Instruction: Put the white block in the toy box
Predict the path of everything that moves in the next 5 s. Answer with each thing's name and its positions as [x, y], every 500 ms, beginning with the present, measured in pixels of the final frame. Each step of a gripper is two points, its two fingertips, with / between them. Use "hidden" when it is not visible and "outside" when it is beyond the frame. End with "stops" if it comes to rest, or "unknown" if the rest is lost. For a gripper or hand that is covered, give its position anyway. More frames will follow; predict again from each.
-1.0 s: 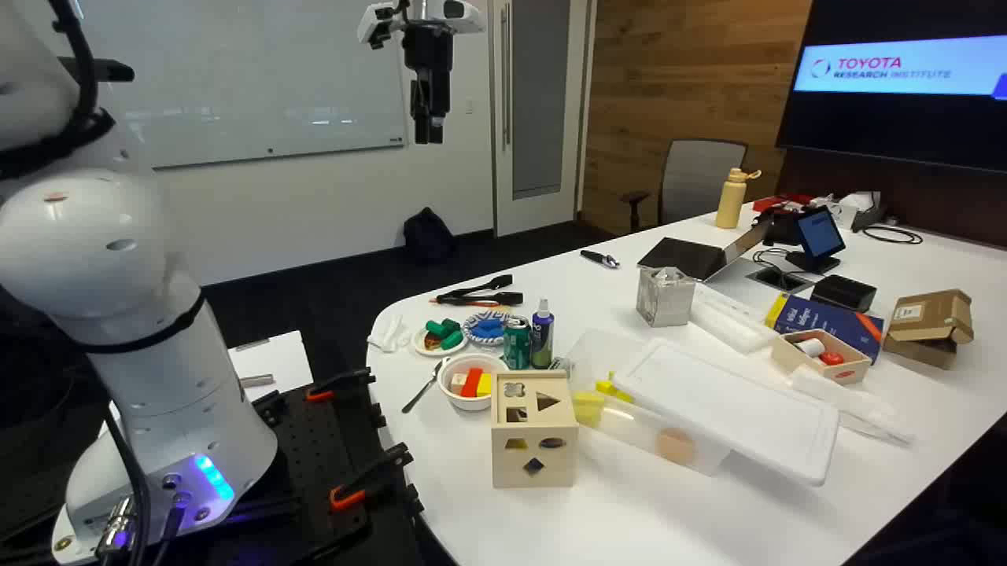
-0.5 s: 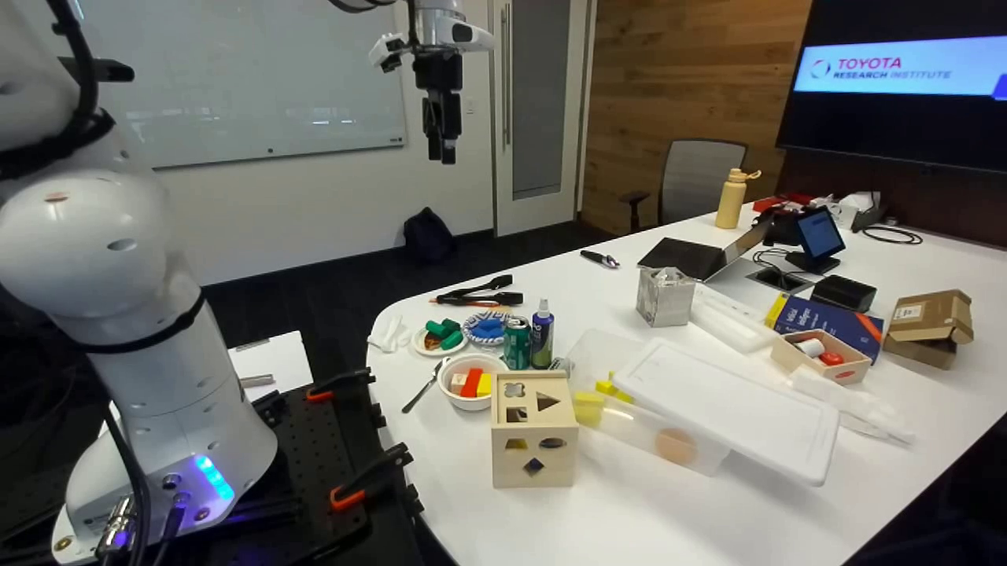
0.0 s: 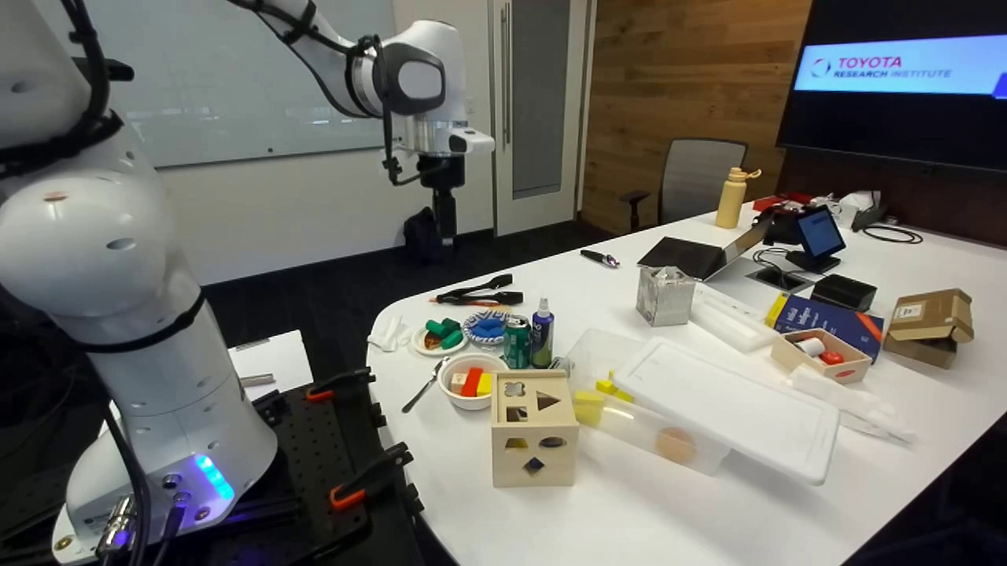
white block: [458, 382] [458, 382] [458, 382] [458, 382] [458, 382] [458, 382] [458, 382] [458, 381] [458, 379] [465, 371] [485, 351]
gripper: [449, 256]/[444, 241] [437, 314]/[442, 290] [438, 346]/[447, 320] [439, 367]/[448, 340] [443, 377]/[453, 350] [450, 379]/[459, 352] [452, 386]/[461, 359] [457, 392]/[465, 367] [460, 389]/[463, 379] [460, 371]/[463, 362] [480, 342]/[483, 333]

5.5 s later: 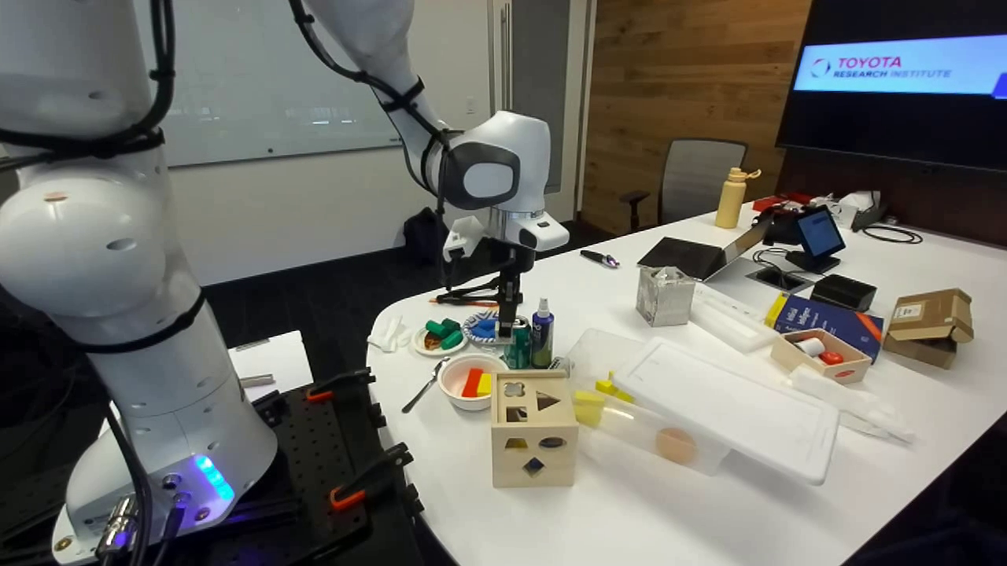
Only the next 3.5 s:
white block: [503, 333] [507, 373] [514, 395] [512, 410] [516, 412] [516, 415] hidden hidden
gripper: [506, 336]/[506, 326] [508, 376]/[508, 364] [516, 397]/[516, 384] [513, 414]/[513, 401] [517, 412]/[517, 400] [518, 416]/[517, 402] [523, 406]/[522, 374] [502, 331]/[504, 305]

